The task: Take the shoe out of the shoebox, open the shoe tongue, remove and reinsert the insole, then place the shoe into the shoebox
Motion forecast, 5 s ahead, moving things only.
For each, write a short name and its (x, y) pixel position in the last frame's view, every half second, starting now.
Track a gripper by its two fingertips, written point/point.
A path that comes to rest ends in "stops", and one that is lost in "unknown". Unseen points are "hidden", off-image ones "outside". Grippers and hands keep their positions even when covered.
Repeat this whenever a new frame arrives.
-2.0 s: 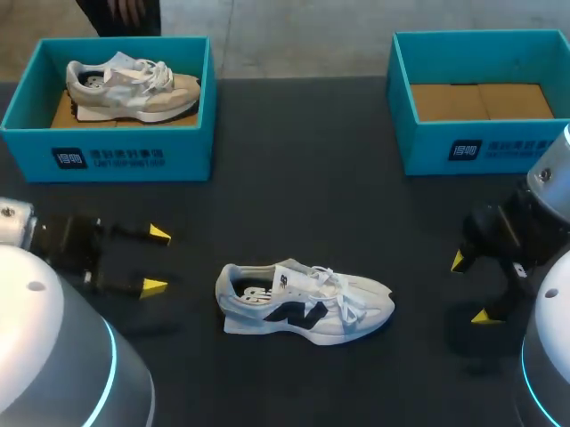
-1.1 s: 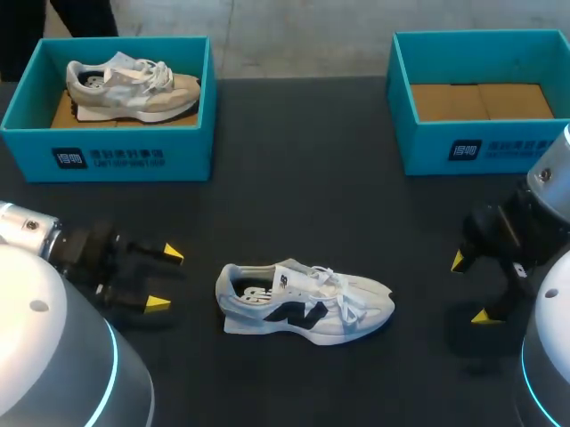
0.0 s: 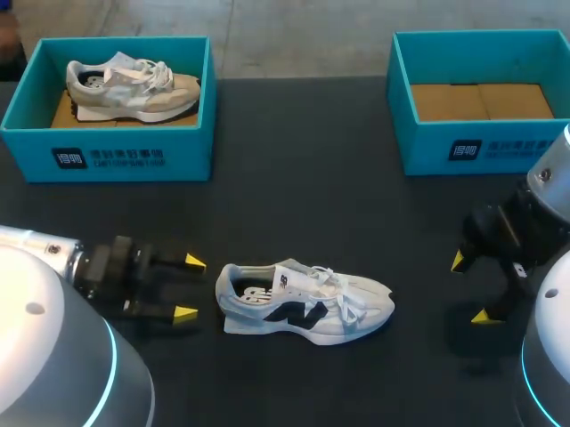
robot's left gripper: (204, 271)/(197, 311) (222, 274)/(216, 314) (234, 278)/(227, 318) (242, 278)/(235, 318) (252, 279)/(245, 319) (263, 282)/(254, 322) (266, 285)/(259, 322) stops
robot's right gripper: (477, 321)/(459, 275) (477, 321)/(459, 275) (477, 321)/(459, 275) (477, 321)/(459, 275) (477, 321)/(459, 275) (477, 321)/(459, 275) (477, 321)/(459, 275) (477, 321)/(459, 275) (472, 318)/(452, 272) (431, 293)/(432, 249) (412, 285)/(437, 248)

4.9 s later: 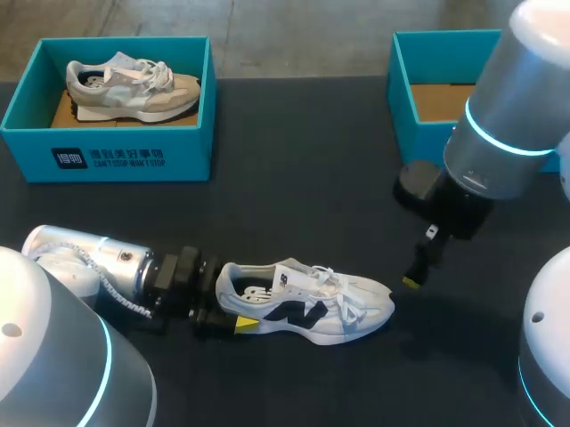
robot's right gripper: (412, 284)/(435, 247) (383, 294)/(423, 264) (343, 289)/(396, 271) (319, 291)/(376, 282) (284, 281)/(340, 275) (268, 266)/(322, 258) (253, 276)/(306, 265) (257, 284)/(307, 269) (266, 293)/(311, 272) (283, 291)/(322, 267) (293, 281)/(305, 274)

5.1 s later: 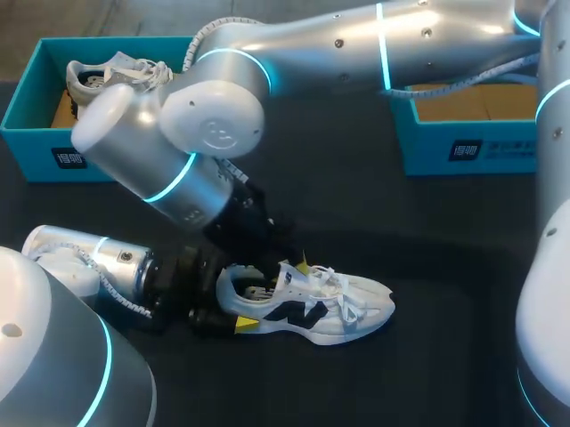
robot's right gripper: (294, 282)/(306, 275) (306, 278)/(307, 277) (325, 268)/(326, 267) (339, 266)/(340, 265) (351, 264)/(352, 264) (365, 269)/(366, 268) (352, 267)/(378, 261) (319, 262)/(362, 240) (289, 268)/(306, 241) (284, 267)/(284, 267) (284, 278)/(284, 278)

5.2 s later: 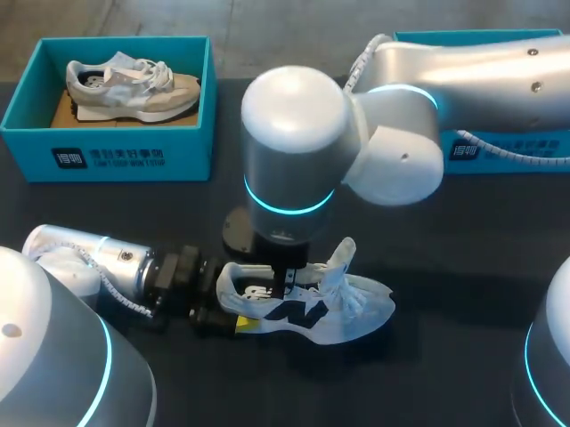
robot's right gripper: (283, 284)/(283, 284) (270, 291)/(270, 291) (262, 290)/(262, 290) (280, 289)/(280, 289) (299, 282)/(299, 282) (304, 293)/(308, 277) (305, 305)/(310, 289) (303, 304)/(309, 288) (302, 308)/(308, 291) (300, 312)/(304, 301) (299, 308)/(300, 307)

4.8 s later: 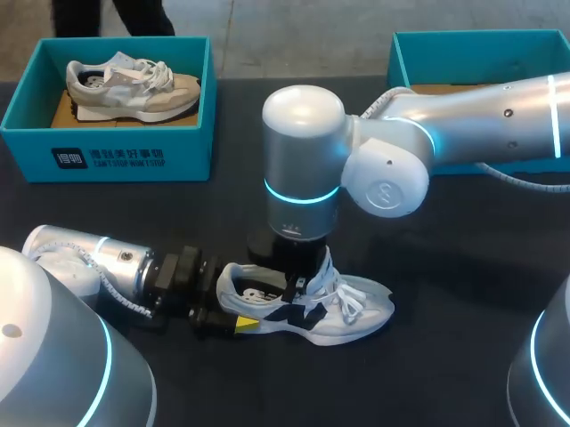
black insole: (302, 302) (302, 300) (301, 297) (303, 293) (299, 292) stops
robot's right gripper: (300, 309)/(301, 307) (300, 305)/(301, 304) (306, 295)/(307, 295) (311, 288)/(312, 287) (303, 291)/(307, 276) (289, 284)/(292, 266) (278, 275)/(278, 260) (266, 271)/(264, 258) (269, 273)/(265, 262) (270, 272)/(265, 263) (270, 278)/(266, 271)

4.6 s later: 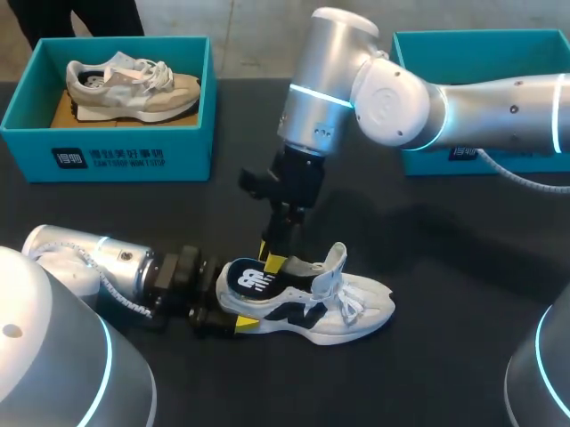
black insole: (297, 293) (294, 292) (291, 290) (291, 290) (291, 290) (290, 286) (287, 277) (284, 267) (271, 251) (267, 217) (273, 202)
robot's right gripper: (270, 272)/(265, 264) (270, 279)/(266, 271) (262, 275)/(262, 274) (260, 277)/(257, 273) (261, 283)/(258, 279) (262, 287)/(261, 285) (258, 264)/(257, 263) (266, 247)/(266, 246) (246, 227)/(246, 227) (241, 173)/(241, 172) (262, 175)/(261, 174)

